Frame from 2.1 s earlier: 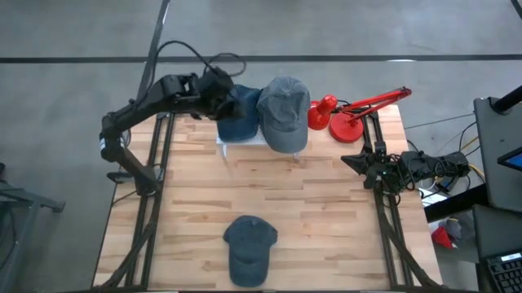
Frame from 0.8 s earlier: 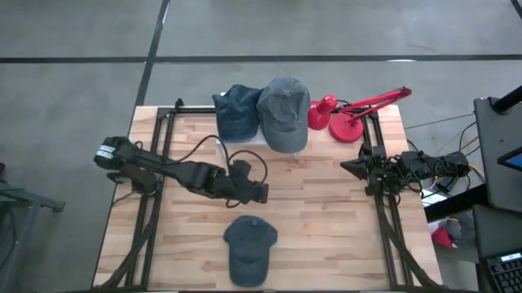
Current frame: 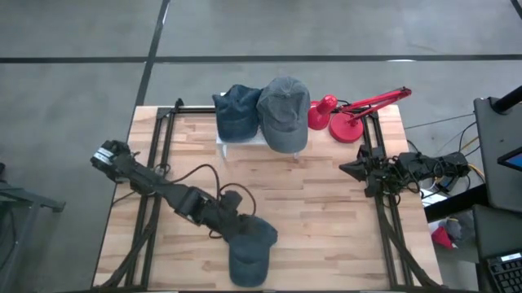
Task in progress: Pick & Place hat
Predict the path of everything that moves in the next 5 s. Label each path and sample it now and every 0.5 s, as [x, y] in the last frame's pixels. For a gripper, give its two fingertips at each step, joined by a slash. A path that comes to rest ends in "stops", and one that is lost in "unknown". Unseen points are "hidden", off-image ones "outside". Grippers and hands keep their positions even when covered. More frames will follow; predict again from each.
dark blue baseball cap: [250, 250] [250, 250] [250, 250] [250, 250] [250, 250] [250, 250] [250, 248] [254, 238] [262, 218] [254, 171] [243, 116]
robot's left gripper: [248, 226]/[255, 228] [257, 242]/[264, 242] [250, 257]/[258, 256] [252, 251]/[260, 252] [250, 251]/[261, 251] [247, 251]/[265, 252] [247, 251]/[261, 251] [260, 239]/[261, 239] [265, 220]/[265, 220] [257, 182]/[257, 182] [241, 115]/[241, 115]

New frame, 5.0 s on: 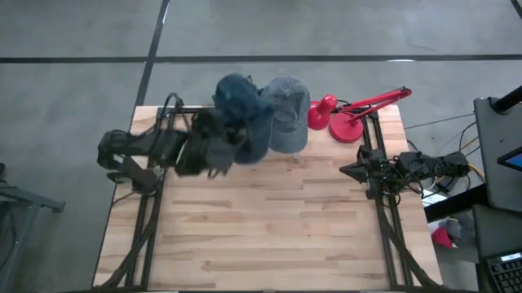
dark blue baseball cap: [243, 116] [231, 80] [232, 87] [236, 97] [238, 100] stops
robot's left gripper: [241, 115]/[241, 115] [231, 77]/[231, 77] [231, 85]/[231, 85] [238, 94]/[238, 94] [241, 98]/[241, 98] [238, 100]/[239, 100] [236, 99]/[241, 99] [233, 99]/[243, 99] [231, 100]/[242, 100] [235, 110]/[244, 114] [240, 137]/[249, 141]

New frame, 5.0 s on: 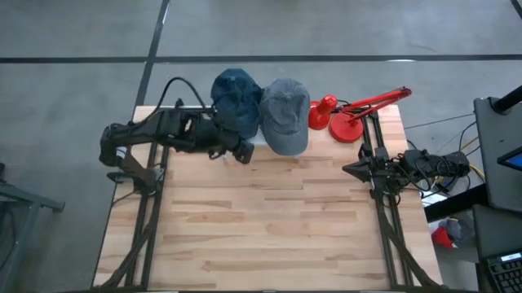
robot's left gripper: [240, 137]/[249, 141] [242, 154]/[249, 164] [234, 157]/[241, 169] [224, 163]/[226, 174] [216, 173]/[215, 184] [203, 172]/[201, 183] [201, 173]/[198, 183] [202, 175]/[200, 185] stops
robot's right gripper: [343, 169]/[343, 169] [343, 169]/[343, 169] [343, 169]/[343, 169] [344, 172]/[344, 172] [345, 172]/[345, 172] [345, 171]/[345, 171] [345, 165]/[345, 165] [341, 170]/[341, 170] [338, 172]/[338, 172] [334, 176]/[334, 176] [333, 176]/[333, 176]

